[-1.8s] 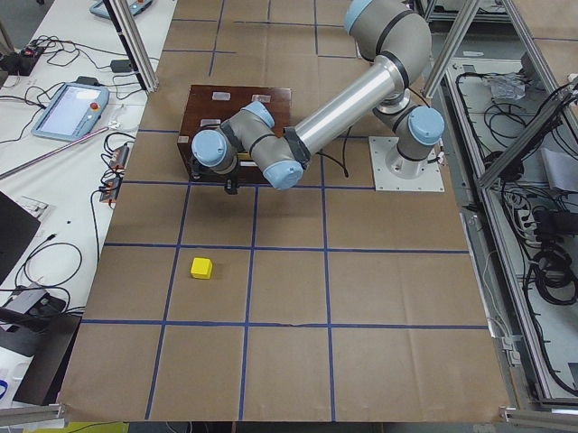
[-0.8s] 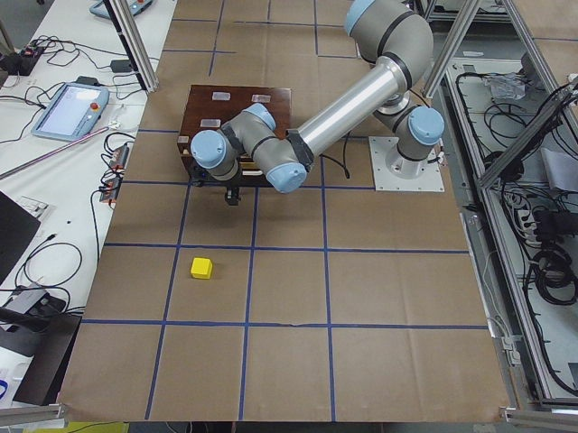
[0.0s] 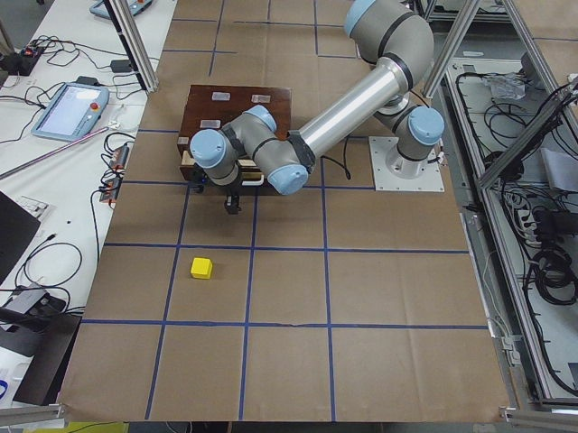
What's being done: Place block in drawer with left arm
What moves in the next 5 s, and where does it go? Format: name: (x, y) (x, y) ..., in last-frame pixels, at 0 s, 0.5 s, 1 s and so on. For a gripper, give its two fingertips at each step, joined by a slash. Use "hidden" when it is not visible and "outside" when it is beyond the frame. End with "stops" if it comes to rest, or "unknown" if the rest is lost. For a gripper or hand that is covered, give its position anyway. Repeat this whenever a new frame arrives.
wooden drawer with white handle: (233, 151) (232, 158) (232, 165) (232, 170) (231, 174) stops
robot's left gripper: (238, 209)/(241, 183) (241, 218)/(243, 192) (242, 225)/(244, 199) (240, 230)/(242, 204) (240, 236)/(242, 209) (238, 239)/(240, 212) (225, 244)/(228, 216) (207, 267)/(212, 239) (204, 278)/(210, 251) (199, 283)/(205, 257) (196, 281)/(201, 257)

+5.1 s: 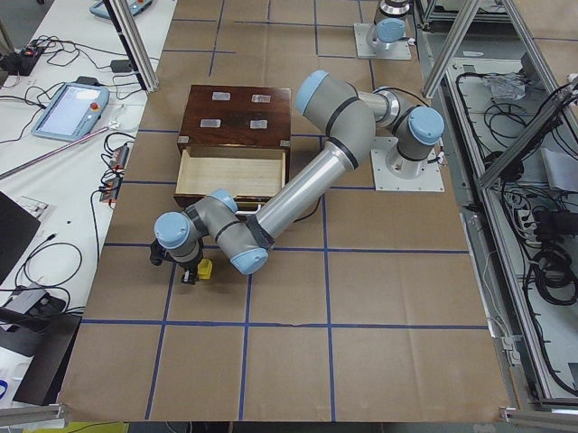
yellow block: (201, 268) (216, 236) (230, 204) (244, 171) (244, 173) (242, 175) stops
robot's left gripper: (196, 279)/(201, 258) (195, 267)/(198, 251) (214, 228)/(218, 211) (238, 183)/(242, 168) (239, 182)/(242, 169) (237, 185)/(239, 171) (236, 187)/(238, 173) (235, 189)/(237, 171) (229, 181)/(233, 158) (243, 142)/(246, 118) (265, 89)/(265, 69)

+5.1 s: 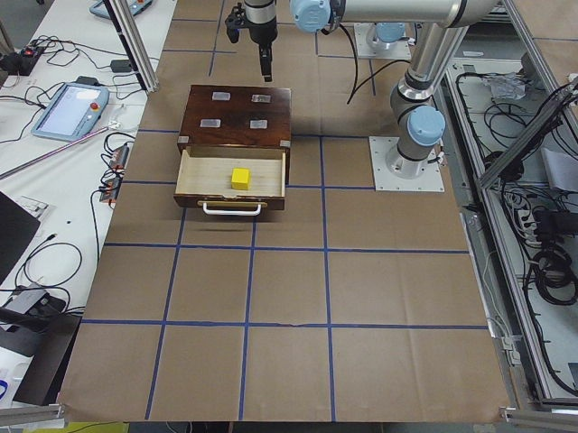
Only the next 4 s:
robot's left gripper: (268, 82)/(268, 62) (278, 71)/(280, 52) (276, 73)/(280, 55) stops

